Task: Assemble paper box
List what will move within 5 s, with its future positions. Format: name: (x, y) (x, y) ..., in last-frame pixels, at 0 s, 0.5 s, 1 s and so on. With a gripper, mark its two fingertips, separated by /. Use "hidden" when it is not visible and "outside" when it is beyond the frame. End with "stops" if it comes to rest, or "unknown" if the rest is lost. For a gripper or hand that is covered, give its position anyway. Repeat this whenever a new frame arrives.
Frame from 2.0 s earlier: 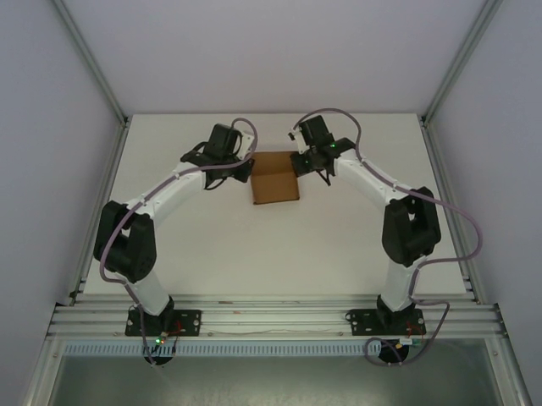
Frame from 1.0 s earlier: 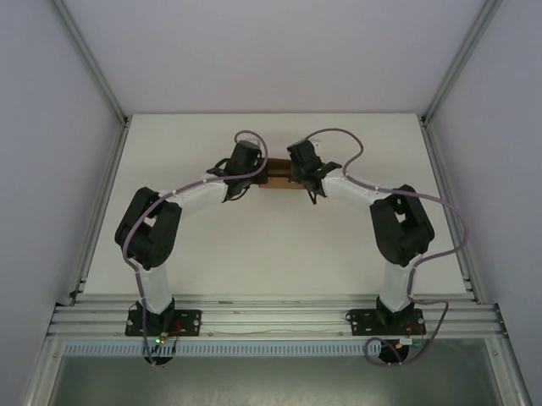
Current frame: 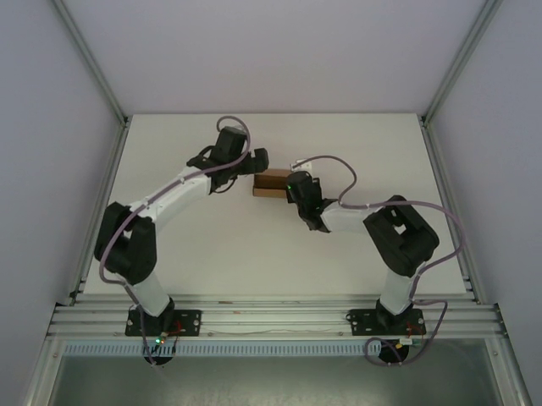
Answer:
brown cardboard box: (276, 184) (274, 182) (272, 182) (272, 182) (272, 181) (272, 180) (271, 179) (275, 179) (284, 183) (286, 185) (288, 186)
robot's left gripper: (234, 159)/(262, 156) (250, 174)/(268, 171) (251, 176)/(267, 173) (253, 178)/(262, 175) (253, 182)/(258, 179) (252, 183)/(256, 181) (249, 182)/(253, 179) (248, 181)/(257, 176) (261, 166)/(281, 189) (271, 184)/(282, 214) (266, 180)/(274, 201)
robot's right gripper: (293, 179)/(294, 179) (288, 188)/(292, 187) (288, 207)/(305, 194) (301, 198)/(326, 190) (288, 175)/(309, 176) (280, 178)/(296, 183) (275, 173)/(285, 179) (274, 173)/(279, 177) (287, 173)/(293, 180) (291, 176)/(295, 187) (292, 178)/(296, 190)

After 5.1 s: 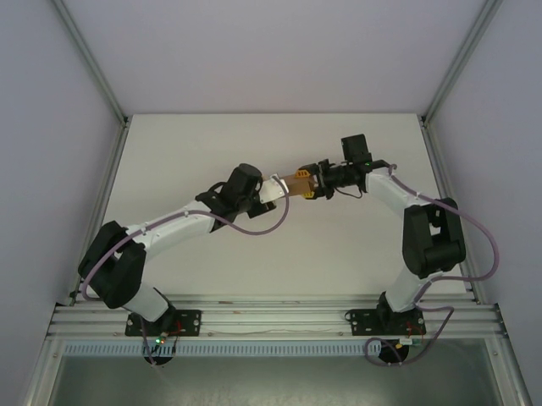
brown cardboard box: (289, 186) (289, 187) (286, 195) (280, 207) stops
robot's left gripper: (267, 181)/(273, 198) (267, 184)/(271, 196) (263, 202)/(265, 214) (263, 205)/(264, 216) (263, 204)/(265, 216) (264, 203)/(266, 215) (264, 203)/(267, 215) (266, 201)/(269, 213) (265, 200)/(269, 213) (264, 187)/(274, 212) (242, 189)/(256, 206)
robot's right gripper: (292, 178)/(296, 190) (307, 160)/(320, 183) (335, 156)/(362, 151) (301, 189)/(314, 176) (301, 195)/(308, 188) (301, 194)/(304, 190) (301, 189)/(301, 189) (301, 186)/(301, 186) (299, 192)/(299, 192) stops

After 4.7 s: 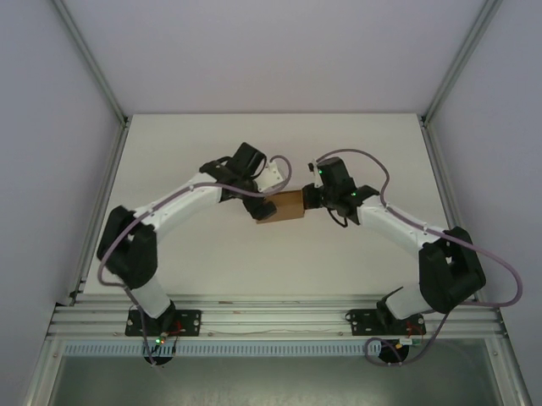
brown cardboard box: (279, 206) (280, 207) (281, 208) (283, 207) (285, 208) (286, 209) (288, 212) (288, 214) (290, 216) (290, 220) (287, 223)
robot's left gripper: (258, 182)/(272, 208) (244, 188)/(256, 202) (254, 192)/(257, 196) (259, 195)/(260, 195) (262, 197)/(262, 197) (263, 194)/(264, 194) (265, 202)/(265, 202) (265, 201)/(266, 201) (266, 202)/(267, 202) (258, 209)/(269, 212) (257, 212)/(276, 221)
robot's right gripper: (300, 193)/(300, 193) (301, 195)/(301, 195) (301, 195)/(301, 195) (303, 196)/(303, 196) (304, 197)/(304, 197) (304, 197)/(304, 197) (306, 201)/(307, 201) (299, 197)/(312, 193) (306, 190)/(320, 189) (306, 200)/(318, 199) (303, 200)/(315, 198)

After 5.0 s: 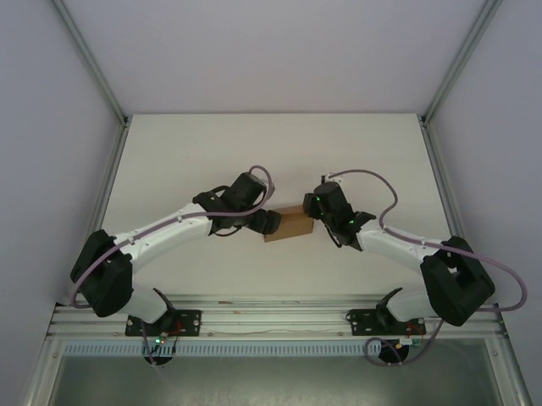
brown cardboard box: (287, 223) (287, 223) (288, 222) (290, 221) (294, 226) (296, 228) (296, 228) (298, 221) (300, 209) (302, 197) (299, 194)
robot's left gripper: (257, 211)/(277, 221) (243, 203)/(264, 206) (256, 212)/(267, 214) (264, 209)/(269, 210) (259, 212)/(273, 216) (250, 204)/(275, 210) (217, 181)/(246, 180) (198, 185)/(228, 182) (196, 189)/(226, 187) (193, 190)/(223, 187) (190, 196)/(221, 193)
robot's right gripper: (303, 200)/(315, 198) (303, 200)/(315, 198) (303, 200)/(315, 199) (305, 201)/(314, 198) (301, 205)/(312, 201) (295, 201)/(315, 193) (286, 220)/(294, 188) (295, 238)/(286, 210) (294, 237)/(287, 221) (291, 213)/(290, 201) (288, 188)/(288, 176)

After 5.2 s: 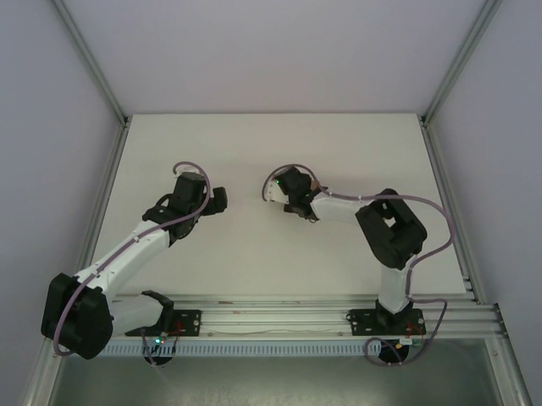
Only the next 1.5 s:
robot's left gripper: (189, 196)/(220, 192) (183, 189)/(214, 185) (147, 191)/(178, 184) (150, 193)/(180, 187)
robot's right gripper: (289, 201)/(288, 180) (288, 222)/(290, 190) (358, 181)/(390, 179) (363, 192)/(392, 193)

